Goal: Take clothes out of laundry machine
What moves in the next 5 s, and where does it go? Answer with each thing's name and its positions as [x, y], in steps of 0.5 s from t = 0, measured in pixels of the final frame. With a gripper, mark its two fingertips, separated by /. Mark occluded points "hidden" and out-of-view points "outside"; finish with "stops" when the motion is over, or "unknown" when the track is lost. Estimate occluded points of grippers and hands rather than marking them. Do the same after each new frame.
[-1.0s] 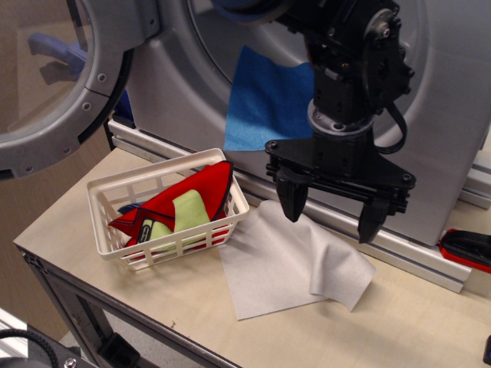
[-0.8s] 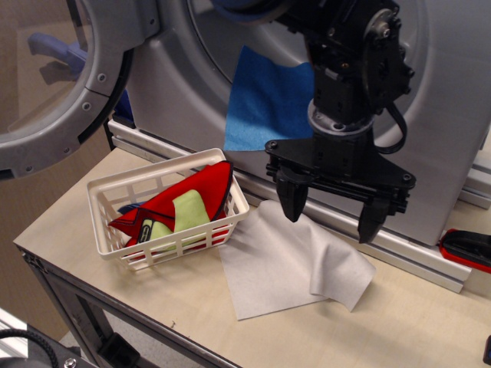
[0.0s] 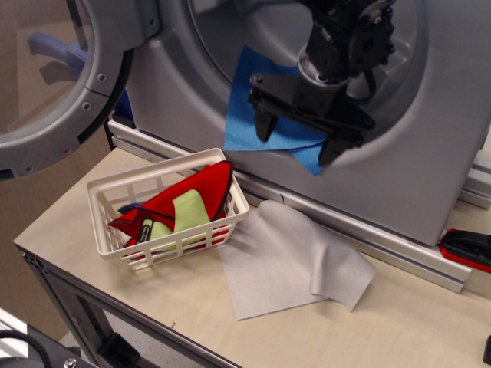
blue cloth: [282, 113] [282, 113] [285, 113] [296, 100] [301, 101] [294, 121] [275, 142] [184, 171] [146, 178] [154, 182] [158, 184]
black robot gripper: [263, 141]/[324, 165] [255, 105]/[308, 127] [256, 97]/[305, 115] [272, 90]/[315, 102] [282, 96]/[311, 103] [280, 113]/[291, 115] [269, 127]/[281, 131] [181, 154]/[190, 158] [152, 164]/[163, 169] [167, 156]/[184, 167] [185, 137]/[211, 160]

